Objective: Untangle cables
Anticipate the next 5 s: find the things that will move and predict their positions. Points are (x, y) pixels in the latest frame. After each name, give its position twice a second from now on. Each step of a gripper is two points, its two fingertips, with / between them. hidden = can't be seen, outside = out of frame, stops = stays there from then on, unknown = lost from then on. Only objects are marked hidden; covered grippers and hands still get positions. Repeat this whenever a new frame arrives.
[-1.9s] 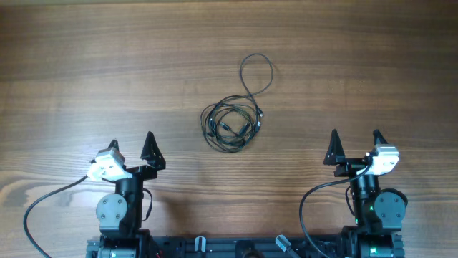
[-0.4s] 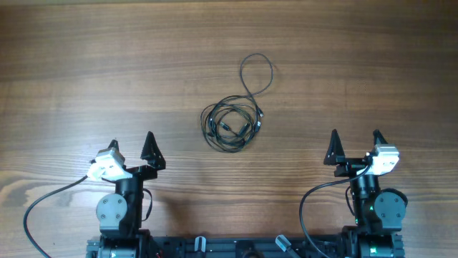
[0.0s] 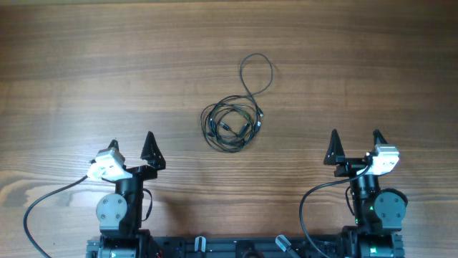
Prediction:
thin black cable: (230, 123) (230, 123) (230, 123) (230, 123) (230, 123) (230, 123) (230, 123) (230, 123) (232, 104) (233, 84) (223, 65)
robot's left gripper: (116, 140)/(149, 132) (116, 140)/(149, 132) (116, 140)/(149, 132) (115, 139)/(148, 131) (133, 129)/(170, 136) (186, 127)/(209, 123) (192, 123)/(216, 116) (201, 125)/(214, 120) (213, 124)/(213, 124) (228, 70)/(228, 70) (198, 26)/(198, 26)
robot's right gripper: (335, 130)/(374, 130) (335, 130)/(374, 130) (335, 130)/(374, 130) (335, 130)/(374, 130) (335, 130)/(374, 130) (340, 127)/(385, 116) (308, 84)/(342, 67) (301, 85)/(326, 79) (301, 84)/(326, 79) (301, 84)/(327, 79) (303, 81)/(328, 79)

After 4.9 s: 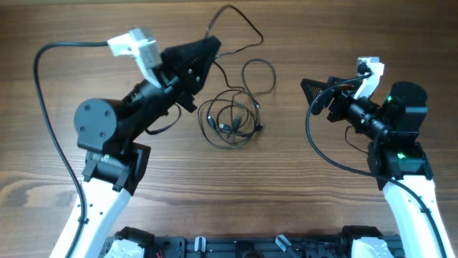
thin black cable: (235, 68) (177, 53) (119, 37) (107, 54) (97, 62) (93, 63) (93, 63) (93, 63) (93, 63) (86, 59) (78, 55)
robot's left gripper: (213, 38)/(213, 38) outside outside outside (49, 52)/(74, 28) (107, 90)/(126, 65) (91, 84)/(99, 66) (85, 49)/(85, 49) (94, 84)/(102, 60) (100, 65)/(100, 65) (37, 43)/(37, 42)
robot's right gripper: (303, 82)/(328, 79) (304, 79)/(326, 82) (291, 84)/(312, 78) (290, 91)/(310, 87) (289, 94)/(309, 91) (290, 94)/(311, 92) (291, 93)/(313, 92) stops

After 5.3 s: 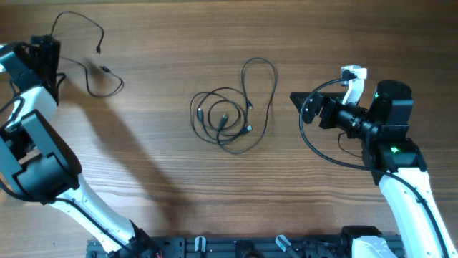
thin black cable: (72, 53) (72, 53) (72, 53) (72, 53) (71, 52) (68, 45) (73, 43) stops
robot's left gripper: (48, 66)/(52, 38) (92, 104)/(114, 81) (97, 101)/(120, 87) (100, 88)/(123, 85) (115, 83)/(115, 83) (97, 24)/(97, 24) (91, 44)/(116, 29) (38, 76)/(57, 52) (50, 74)/(62, 58) (44, 72)/(60, 62) (14, 33)/(40, 13)

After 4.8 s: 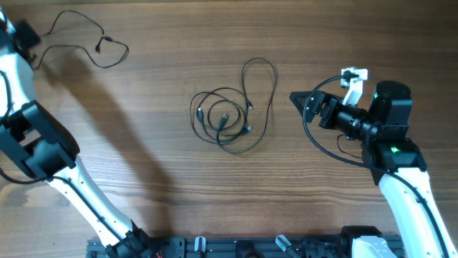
long black USB cable: (220, 117) (220, 117) (220, 117) (221, 116) (218, 81) (228, 49) (221, 23) (112, 49) (125, 49) (93, 79) (74, 99)
thick black cable: (242, 109) (242, 109) (242, 109) (242, 109) (242, 91) (240, 87) (240, 94) stops
robot's left gripper: (4, 37)/(26, 25) (117, 64)/(137, 45) (187, 107)/(208, 105) (195, 106)/(195, 106) (210, 48)/(210, 48) outside outside outside outside (24, 37)/(24, 37) outside
robot's right gripper: (292, 95)/(312, 100) (296, 93)/(319, 98) (302, 90)/(328, 97) (303, 90)/(329, 97) stops

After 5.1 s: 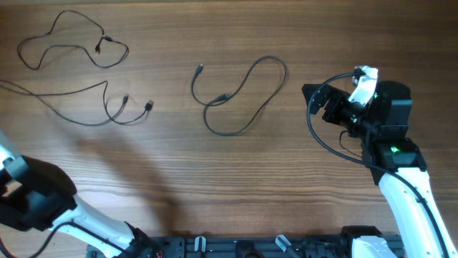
long black USB cable: (72, 102) (64, 110) (59, 120) (57, 120) (57, 120) (57, 120) (57, 116) (59, 111) stops
robot's left gripper: outside outside (22, 109)/(28, 95) outside (2, 170)/(5, 151) (3, 170)/(7, 156) (2, 151)/(2, 151) outside outside (71, 79)/(83, 60) (116, 98)/(138, 85)

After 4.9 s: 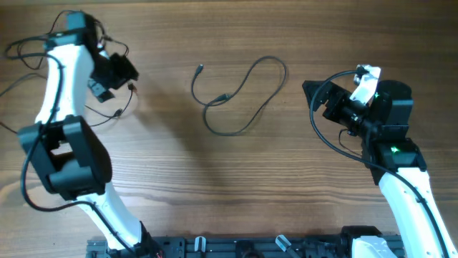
thick black cable: (240, 96) (240, 96) (240, 96) (240, 96) (240, 96) (240, 96) (240, 96) (240, 96) (240, 96) (240, 96) (232, 79)
robot's left gripper: (115, 95)/(136, 80) (117, 101)/(135, 97) (125, 101)/(134, 99) (128, 93)/(131, 92) (126, 72)/(144, 64) (203, 71)/(226, 68) (174, 78)/(203, 66) (175, 86)/(204, 73) (175, 86)/(204, 73) (175, 86)/(204, 73) (190, 66)/(210, 50)
robot's right gripper: (305, 84)/(328, 94) (306, 81)/(328, 93) (306, 81)/(328, 93) (306, 80)/(328, 91) (306, 80)/(328, 91) (306, 80)/(329, 91) (311, 44)/(345, 51) (273, 66)/(292, 68) (273, 57)/(296, 57) (279, 67)/(283, 67) (261, 37)/(262, 37)

